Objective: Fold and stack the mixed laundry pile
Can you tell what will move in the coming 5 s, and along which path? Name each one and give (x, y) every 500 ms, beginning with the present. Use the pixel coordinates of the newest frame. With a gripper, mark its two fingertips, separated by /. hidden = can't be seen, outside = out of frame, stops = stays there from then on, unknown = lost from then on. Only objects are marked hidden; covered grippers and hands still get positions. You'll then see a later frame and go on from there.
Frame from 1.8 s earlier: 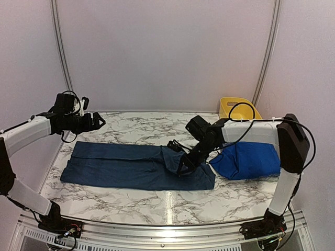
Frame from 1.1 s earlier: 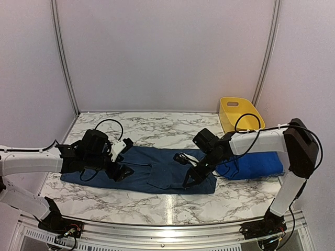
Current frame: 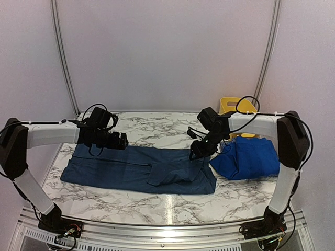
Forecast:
dark blue T-shirt: (138, 169) (135, 163) (133, 159) (133, 159) (133, 159) (133, 159) (133, 159) (133, 159) (133, 159) (133, 152) (137, 158)
left gripper: (127, 145)/(128, 142) (112, 152)/(113, 148) (113, 153)/(113, 149) (123, 148)/(124, 144) (124, 148)/(125, 144) (124, 148)/(125, 144) (122, 146)/(123, 143) (117, 141)/(118, 138) (112, 146)/(114, 142) (109, 150)/(111, 146) (116, 168)/(117, 164)
right gripper: (189, 158)/(192, 161) (179, 148)/(181, 150) (180, 148)/(184, 150) (185, 164)/(191, 167) (184, 168)/(190, 171) (181, 159)/(184, 161) (174, 147)/(177, 149) (168, 142)/(174, 144) (169, 155)/(174, 157) (176, 140)/(180, 141) (182, 135)/(186, 137)

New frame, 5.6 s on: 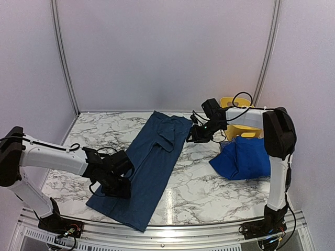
dark blue T-shirt: (144, 173) (143, 175) (147, 170) (157, 163) (166, 165) stops
left gripper: (128, 198)/(131, 195) (120, 183)/(123, 180) (125, 177)/(127, 175) (141, 194)/(144, 191) (150, 204)/(153, 201) (135, 207)/(136, 205) (141, 212)/(143, 210) (142, 214)/(144, 212) (143, 219)/(145, 217) (143, 219)/(144, 217) (140, 217)/(141, 215)
right gripper: (186, 141)/(194, 142) (171, 146)/(177, 147) (166, 143)/(170, 145) (172, 134)/(177, 135) (184, 142)/(190, 144) (198, 190)/(201, 193) (200, 202)/(206, 205) (197, 207)/(200, 209) (198, 212)/(200, 215) (198, 212)/(200, 214) (196, 209)/(198, 211)

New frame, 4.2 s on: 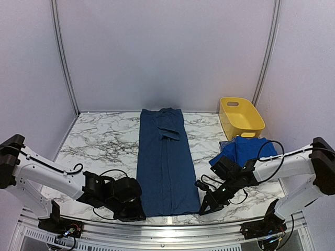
dark blue T-shirt: (166, 165) (166, 166) (165, 166) (165, 167) (165, 165) (164, 153) (164, 147) (164, 143) (165, 142) (165, 143) (165, 146)
left gripper: (144, 220)/(146, 218) (142, 218)/(143, 216) (140, 216)/(141, 214) (143, 216)/(144, 214) (146, 209)/(147, 207) (145, 173)/(146, 171) (145, 152)/(146, 150) (146, 137)/(147, 135) (151, 140)/(153, 138) (153, 148)/(156, 146) (143, 165)/(146, 163)
right gripper: (199, 213)/(201, 215) (197, 211)/(199, 212) (196, 209)/(198, 210) (196, 209)/(198, 210) (194, 202)/(196, 204) (186, 167)/(188, 169) (183, 148)/(185, 151) (181, 134)/(183, 136) (182, 138)/(185, 140) (183, 149)/(187, 151) (188, 168)/(191, 170)

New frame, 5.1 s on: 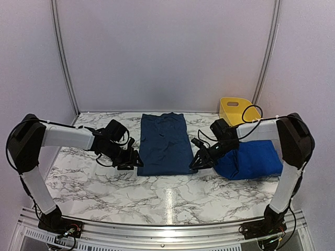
dark blue T-shirt: (165, 146) (165, 146) (165, 146) (166, 152) (166, 152) (165, 152) (162, 174) (163, 168) (162, 162) stops
left gripper: (141, 167)/(144, 165) (137, 175)/(142, 171) (142, 176)/(143, 174) (144, 177)/(145, 176) (143, 157)/(144, 155) (142, 158)/(144, 157) (134, 172)/(135, 170) (135, 153)/(136, 152) (136, 146)/(137, 144) (133, 143)/(140, 139) (133, 139)/(146, 132)
right gripper: (189, 167)/(193, 169) (195, 170)/(200, 173) (194, 171)/(195, 174) (195, 166)/(197, 168) (190, 146)/(192, 148) (185, 151)/(187, 153) (190, 171)/(191, 173) (192, 150)/(193, 152) (187, 143)/(189, 145) (184, 138)/(190, 141) (182, 131)/(187, 135)

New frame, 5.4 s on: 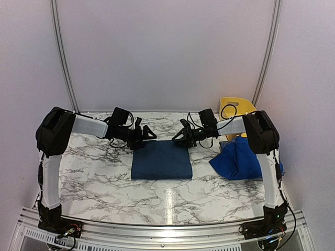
dark blue T-shirt: (162, 160) (162, 158) (162, 157) (162, 157) (162, 157) (162, 157) (162, 157) (165, 159) (165, 160) (171, 161) (190, 142)
left gripper: (145, 146)/(157, 138) (138, 136)/(149, 127) (139, 137)/(150, 128) (149, 159)/(158, 154) (166, 165)/(172, 160) (180, 176)/(186, 171) (181, 181)/(188, 177) (181, 177)/(188, 173) (181, 176)/(186, 172) (178, 167)/(183, 162) (159, 154)/(164, 149)
right gripper: (172, 139)/(175, 144) (174, 131)/(177, 136) (174, 137)/(177, 142) (177, 164)/(181, 168) (191, 153)/(196, 157) (198, 150)/(205, 156) (199, 153)/(206, 160) (194, 159)/(198, 167) (191, 158)/(194, 166) (190, 152)/(193, 157) (194, 131)/(196, 133)

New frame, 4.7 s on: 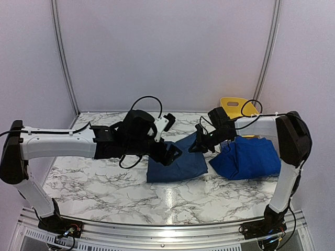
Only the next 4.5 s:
dark blue T-shirt: (176, 161) (203, 124) (193, 135) (165, 169) (162, 173) (165, 176) (163, 186) stops
left gripper: (176, 158)/(182, 153) (143, 150)/(148, 145) (125, 151)/(130, 146) (116, 157)/(121, 152) (158, 177)/(162, 173) (157, 179)/(159, 176) (137, 165)/(141, 161) (140, 170)/(143, 167) (139, 167)/(141, 164) (138, 164)/(140, 161)
right gripper: (189, 150)/(191, 152) (198, 114)/(201, 117) (174, 133)/(178, 136) (133, 179)/(138, 183) (164, 149)/(171, 150) (177, 173)/(184, 174) (187, 163)/(191, 165) (192, 170)/(195, 172) (192, 169)/(195, 170) (192, 167)/(195, 169)

